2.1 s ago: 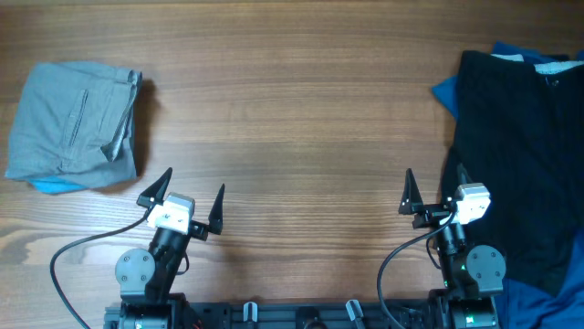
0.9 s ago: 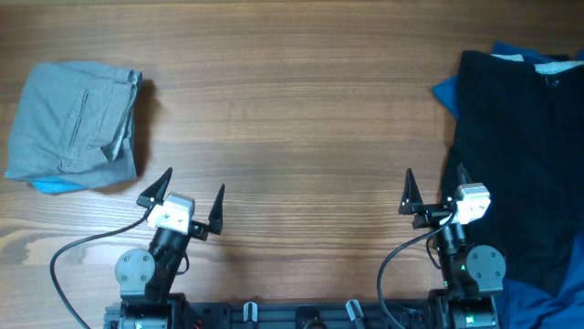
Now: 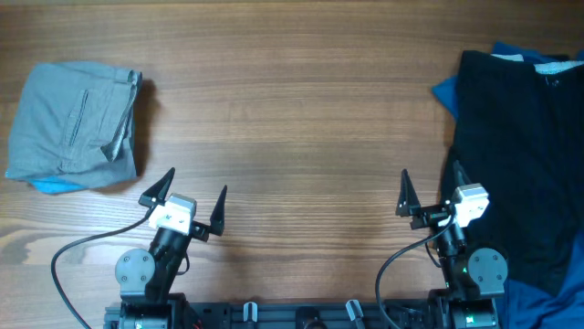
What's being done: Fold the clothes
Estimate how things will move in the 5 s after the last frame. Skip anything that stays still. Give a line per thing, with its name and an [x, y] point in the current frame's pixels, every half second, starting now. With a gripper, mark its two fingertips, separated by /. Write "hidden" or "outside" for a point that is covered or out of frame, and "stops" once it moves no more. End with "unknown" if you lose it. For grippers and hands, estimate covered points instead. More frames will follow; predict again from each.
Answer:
black shorts: [520, 166] [520, 166] [520, 166] [520, 166] [519, 165] [518, 164] [408, 157] [342, 152] [343, 152] [334, 152] [312, 153]
blue shirt: [533, 185] [533, 185] [533, 185] [533, 184] [534, 183] [535, 183] [526, 180] [520, 179] stops
robot's left gripper: [176, 169]/[224, 186] [184, 147]/[229, 167] [194, 119]/[233, 117] [197, 110]/[235, 110] [197, 110]/[235, 110] [197, 105]/[236, 107] [107, 113]/[170, 114] [237, 114]/[267, 119] [255, 116]/[271, 122] [240, 113]/[240, 113] [229, 134]/[230, 134]
robot's right gripper: [404, 172]/[452, 163] [391, 130]/[437, 122] [458, 37]/[489, 56] [457, 70]/[464, 74] [450, 70]/[472, 80] [493, 49]/[494, 50] [199, 183]/[225, 155] [397, 63]/[425, 79] [396, 66]/[426, 79] [397, 66]/[427, 79] [405, 75]/[432, 86]

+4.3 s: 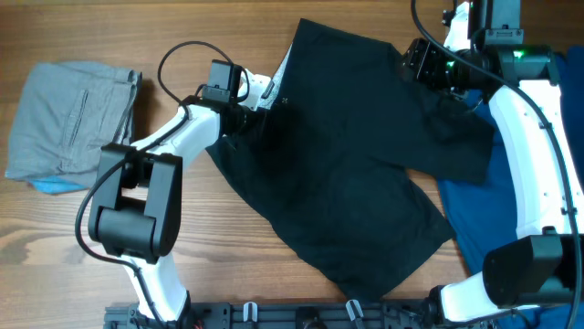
black shorts: [343, 152] [321, 152] [299, 153] [281, 154] [281, 154] [281, 154] [281, 153] [282, 151] [276, 143] [260, 129] [255, 125]
robot's left gripper: [270, 123]/[271, 123] [224, 112]/[227, 111] [183, 154]/[183, 154] [199, 136]/[219, 124] [198, 133]/[220, 120] [197, 134]/[220, 120] [197, 134]/[221, 120] [197, 134]/[221, 119] [241, 96]/[241, 96] [184, 102]/[186, 102] [164, 90]/[198, 76]
robot's right gripper: [397, 66]/[427, 79] [399, 67]/[429, 79] [402, 83]/[427, 93] [470, 119]/[471, 120] [363, 125]/[376, 124] [366, 135]/[382, 131] [363, 132]/[366, 132] [436, 56]/[462, 64] [392, 94]/[398, 96] [345, 166]/[359, 166] [421, 137]/[421, 137]

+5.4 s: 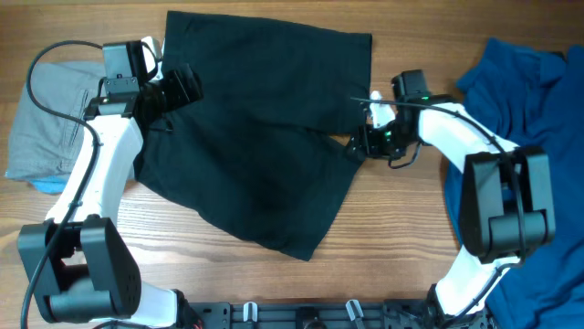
black shorts: [255, 125] [302, 119] [321, 116] [321, 116] [321, 116] [321, 119] [315, 114] [306, 105] [305, 108] [300, 119] [291, 132]
robot's left gripper: [165, 93]/[199, 80] [166, 110]/[202, 95] [203, 206]/[224, 195] [202, 199]/[225, 186] [212, 200]/[212, 199] [216, 202]/[216, 202] [188, 203]/[188, 203] [171, 135]/[193, 119] [171, 151]/[203, 133] [181, 127]/[190, 122] [179, 120]/[204, 109]
robot's right gripper: [346, 152]/[366, 153] [428, 111]/[448, 119] [424, 131]/[447, 147] [406, 188]/[430, 206] [407, 202]/[430, 221] [410, 214]/[415, 220] [445, 141]/[446, 141] [394, 29]/[418, 44] [383, 109]/[414, 125] [392, 83]/[394, 84] [374, 111]/[385, 112]

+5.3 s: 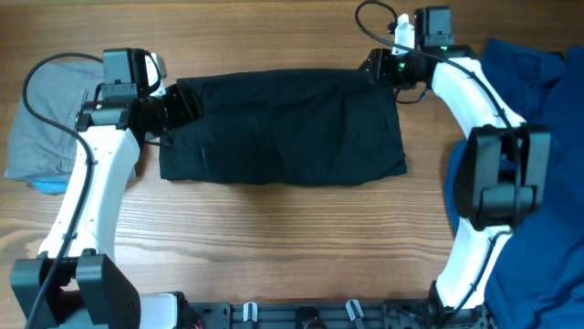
black shorts: [287, 128] [288, 127] [303, 120] [306, 119] [309, 118] [311, 118] [311, 119] [316, 122] [323, 126] [318, 128] [295, 121]
robot's left gripper: [173, 115]/[202, 102] [170, 114]/[202, 102] [177, 103]/[205, 92] [185, 96]/[199, 90] [192, 65]/[192, 65] [192, 82]/[221, 72] [212, 102]/[232, 97] [212, 104]/[231, 99] [205, 123]/[234, 115] [242, 119]/[249, 117] [201, 54]/[201, 54]
robot's right gripper: [359, 70]/[377, 75] [369, 71]/[370, 71] [389, 58]/[389, 58] [393, 61]/[393, 61] [410, 66]/[410, 66] [411, 76]/[440, 92] [389, 121]/[413, 127] [420, 128]/[420, 128] [389, 128]/[391, 129] [388, 152]/[389, 152] [393, 123]/[394, 124]

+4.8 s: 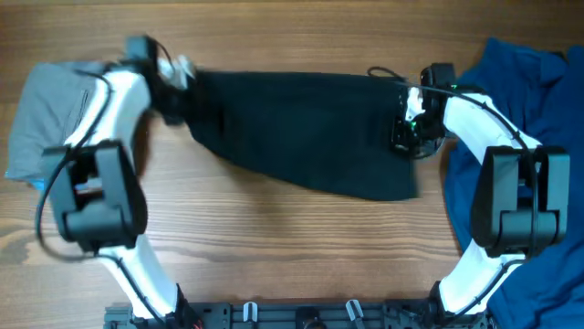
black shorts: [308, 129] [274, 110] [276, 111] [279, 112] [282, 113] [287, 115] [287, 116] [293, 85] [291, 85] [293, 87] [295, 89]
robot's left gripper: [222, 118]/[223, 118] [266, 77]/[267, 77] [286, 79]/[327, 85] [280, 63]/[285, 64] [268, 103]/[268, 103] [254, 113]/[261, 111] [261, 152]/[261, 152] [241, 111]/[241, 111] [228, 128]/[252, 102] [243, 128]/[268, 105] [276, 105]/[280, 100]
robot's right gripper: [390, 149]/[390, 149] [394, 122]/[394, 122] [393, 128]/[395, 129] [378, 133]/[383, 133] [311, 99]/[314, 98] [358, 133]/[359, 133] [341, 91]/[353, 89] [327, 99]/[331, 99] [332, 100]/[335, 99] stops

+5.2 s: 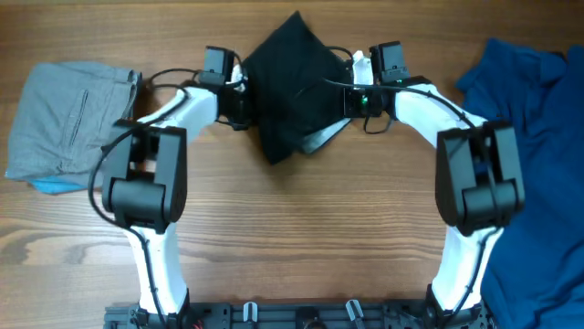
black shorts: [296, 90] [153, 29] [82, 88] [68, 118] [71, 126] [78, 124] stops
robot's left gripper: [276, 106]/[276, 106] [144, 3]/[145, 2] [63, 108]/[65, 105] [15, 152]/[37, 107] [78, 188]/[98, 150] [101, 143]/[88, 101] [81, 211]/[97, 169] [47, 124]/[47, 124] [83, 86]/[93, 74] [68, 143]/[68, 143] [56, 130]/[65, 118]
robot's right gripper: [334, 103]/[337, 103] [351, 68]/[355, 67] [351, 72]/[354, 72] [351, 72]/[354, 72] [351, 71]/[354, 70] [351, 71]/[355, 70] [351, 71]/[354, 70] [351, 71]/[355, 71] [362, 71]/[365, 71] [363, 80]/[366, 81] [363, 80]/[366, 80]

